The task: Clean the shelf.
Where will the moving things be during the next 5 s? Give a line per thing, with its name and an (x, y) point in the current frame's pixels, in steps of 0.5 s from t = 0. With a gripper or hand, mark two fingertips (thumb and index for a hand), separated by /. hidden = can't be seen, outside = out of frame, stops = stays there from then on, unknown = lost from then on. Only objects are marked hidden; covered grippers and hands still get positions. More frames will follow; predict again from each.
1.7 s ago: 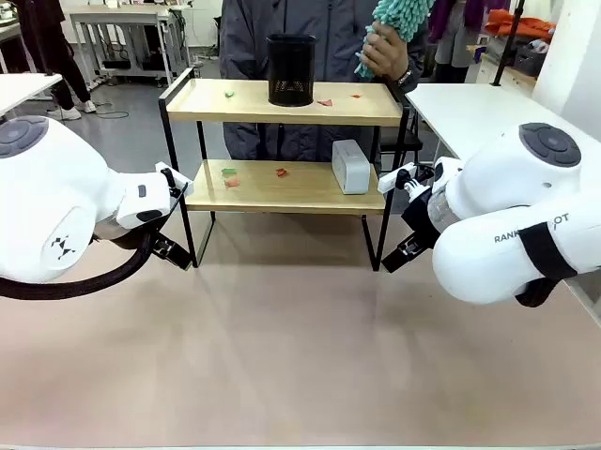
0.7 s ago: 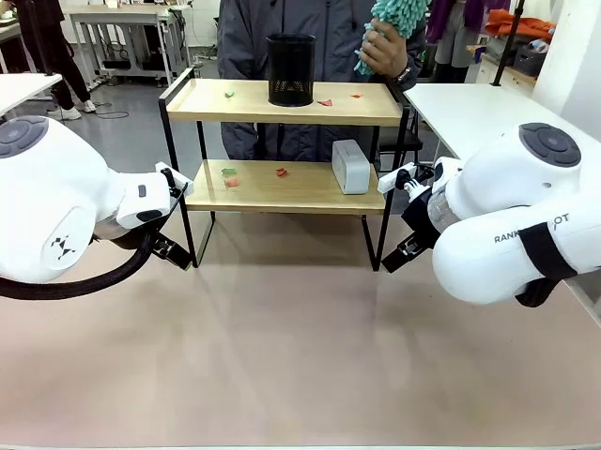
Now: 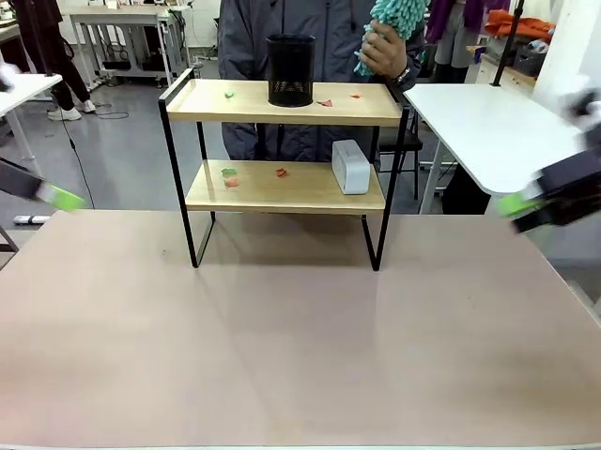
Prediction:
turquoise microfiber duster: (399, 12) (420, 39) (441, 66) (454, 105) (457, 117) stops
human hand with wristwatch: (385, 21)/(371, 23) (399, 42)/(384, 50) (412, 62)/(398, 76) (423, 88)/(411, 107) (428, 94)/(415, 116) stops
robot's left gripper: (69, 205)/(63, 198) outside outside outside stops
robot's right gripper: (523, 230)/(512, 207) outside outside outside outside outside outside (502, 149)/(514, 86) (483, 155)/(488, 97) (477, 158)/(481, 101) (469, 134)/(470, 126)

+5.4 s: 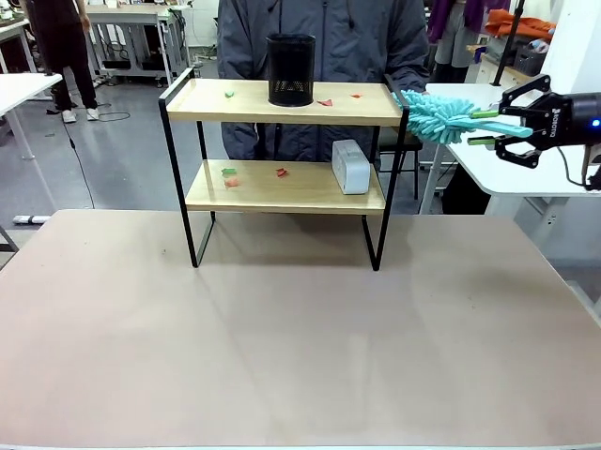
turquoise microfiber duster: (454, 118) (455, 119) (456, 121) (518, 163) (579, 205) (587, 222) (582, 233) stops
white digital clock: (350, 167) (350, 167) (350, 167) (350, 167) (350, 167) (350, 167) (350, 167) (350, 167) (347, 159) (308, 56) (279, 13)
human hand with wristwatch: (427, 94)/(414, 116) (429, 93)/(415, 116) (413, 127)/(409, 150) outside outside outside (344, 134)/(357, 143) (314, 143)/(360, 147) (332, 157)/(350, 155) (308, 48)/(299, 46) (285, 2)/(264, 0)
robot's right gripper: (469, 141)/(470, 117) (468, 133)/(469, 126) (469, 135)/(469, 128) (561, 154)/(560, 147) outside outside outside stops

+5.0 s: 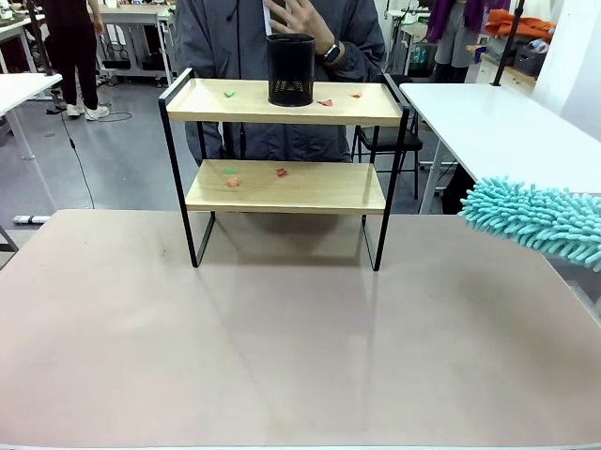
turquoise microfiber duster: (582, 233) (536, 229) (439, 248) (421, 238) (391, 217) (358, 193) (338, 181) (328, 181) (299, 187) (250, 195) (226, 195)
white digital clock: (279, 13) (284, 14) (300, 11) (353, 10) (352, 7) (339, 3) (333, 3) (333, 4) (331, 6) stops
green paper scrap: (229, 172) (229, 172) (229, 172) (229, 172) (229, 172) (229, 172) (229, 172) (229, 172) (224, 172) (210, 173) (183, 208)
orange paper scrap: (232, 183) (232, 183) (232, 183) (232, 183) (232, 183) (232, 183) (232, 183) (232, 183) (225, 185) (209, 189) (197, 222)
red paper scrap: (281, 172) (281, 172) (281, 172) (281, 172) (281, 172) (281, 172) (281, 172) (280, 172) (259, 175) (209, 183) (206, 212)
human hand with wristwatch: (285, 2)/(264, 0) (293, 3)/(277, 0) (308, 0)/(285, 0) (360, 0)/(339, 0) (360, 0)/(341, 0) (346, 0)/(330, 0) (339, 0)/(324, 0) (339, 0)/(323, 0) (337, 0)/(319, 0) stops
robot's right gripper: outside outside (547, 310)/(543, 308) (486, 289)/(482, 286) (465, 278)/(464, 277) (397, 239)/(391, 237) (358, 222)/(353, 220) (346, 225)/(340, 223) (320, 234)/(314, 232) (269, 247)/(263, 246) (235, 252)/(229, 251)

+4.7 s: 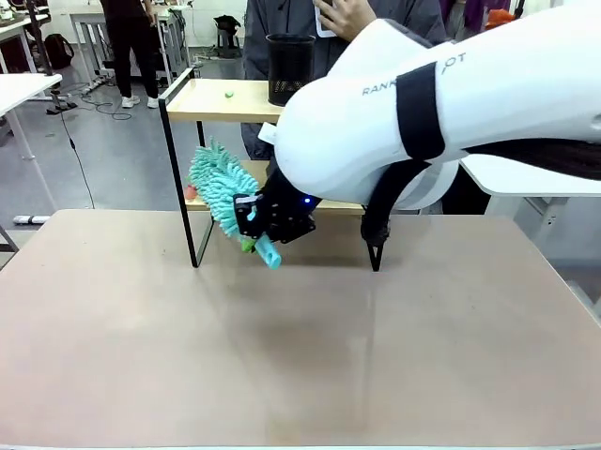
turquoise microfiber duster: (230, 197) (223, 194) (243, 191) (374, 229) (516, 242) (573, 236) (582, 232) (582, 233) (582, 233) (582, 233) (585, 196)
white digital clock: (330, 8) (330, 8) (331, 8) (332, 8) (333, 13) (330, 39) (331, 137) (338, 164) stops
black mesh pen holder: (291, 70) (291, 70) (291, 70) (291, 70) (291, 70) (291, 70) (291, 70) (291, 70) (300, 41) (309, 12) (309, 0)
green paper scrap: (189, 178) (179, 228) (175, 248) stops
orange paper scrap: (190, 194) (201, 241) (206, 260) stops
red paper scrap: (193, 188) (215, 228) (224, 244) stops
human hand with wristwatch: (334, 0)/(315, 0) (334, 0)/(315, 0) (335, 0)/(316, 0) (336, 0)/(317, 0) (340, 0)/(324, 0) (334, 17)/(321, 16) (327, 124)/(332, 144) (309, 141)/(347, 145) (316, 82)/(331, 85) (322, 23)/(316, 24) (322, 0)/(306, 0)
robot's right gripper: (251, 252)/(245, 251) (238, 246)/(231, 245) (254, 237)/(247, 235) (408, 274)/(404, 270) outside outside outside stops

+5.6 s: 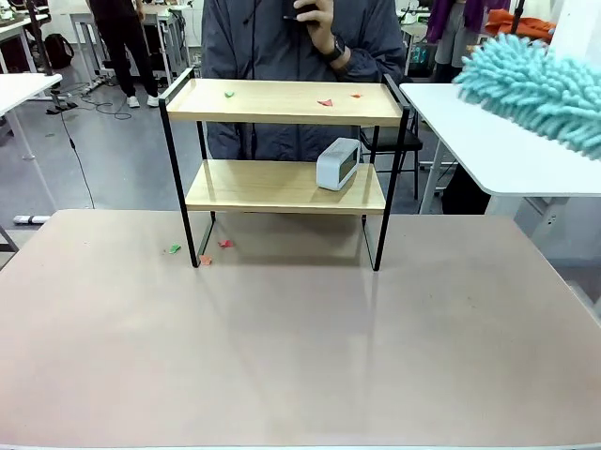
turquoise microfiber duster: (592, 122) (575, 116) (470, 41) (428, 56) (415, 61) (377, 78) (330, 86) (283, 87) (298, 97) (319, 104) (385, 96)
black mesh pen holder: (302, 0) (307, 0) (334, 0) stops
green paper scrap: (229, 94) (229, 94) (229, 94) (229, 94) (229, 94) (229, 94) (229, 94) (226, 112) (211, 205) (199, 284) (198, 306)
red paper scrap: (325, 102) (325, 102) (325, 102) (325, 102) (325, 102) (324, 102) (298, 102) (251, 118) (264, 194) (274, 256) (274, 254)
small orange-red paper scrap: (356, 96) (356, 96) (356, 96) (356, 96) (352, 96) (335, 96) (299, 96) (252, 107) (266, 156) (277, 196) (277, 196)
human hand with wristwatch: (316, 0)/(297, 0) (320, 0)/(300, 0) (347, 0)/(331, 0) (350, 0)/(332, 0) (350, 0)/(333, 0) (352, 0)/(334, 0) (352, 0)/(334, 0) (350, 0)/(332, 0) (349, 0)/(330, 0) stops
robot's right gripper: outside outside (502, 79)/(497, 71) (454, 87)/(448, 82) (431, 96)/(425, 91) (403, 120)/(397, 117) (347, 134)/(340, 131) (301, 127)/(295, 124) (340, 118)/(335, 116) (421, 120)/(419, 116) (490, 114)/(492, 108)

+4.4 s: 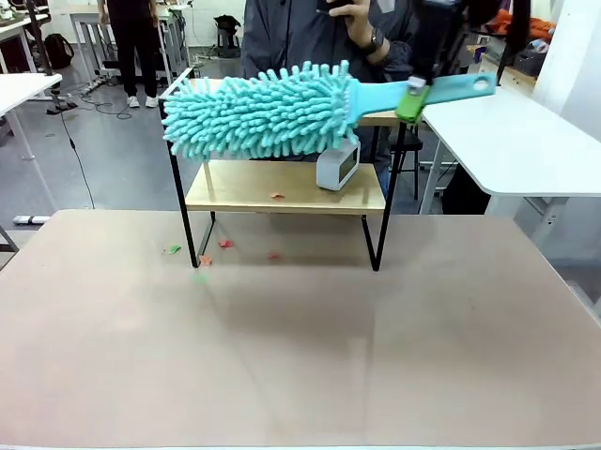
turquoise microfiber duster: (310, 106) (355, 95) (506, 101) (581, 142) (564, 195) (573, 189) (573, 190) (571, 202) (555, 242) (539, 283) (532, 309)
black mesh pen holder: (335, 0) (334, 0) (331, 0) (321, 2) (300, 29) (287, 65) stops
green paper scrap: (199, 278) (198, 306) stops
human hand with wristwatch: (348, 0)/(328, 0) (347, 0)/(326, 0) (344, 0)/(321, 1) (334, 0)/(314, 3) (317, 15)/(304, 20) (314, 29)/(303, 31) (337, 45)/(327, 48) (383, 171)/(385, 190) stops
robot's left gripper: outside outside outside outside outside outside outside outside outside outside outside/(13, 245)
robot's right gripper: (405, 123)/(403, 120) (468, 118)/(468, 112) outside outside outside outside outside outside outside outside outside

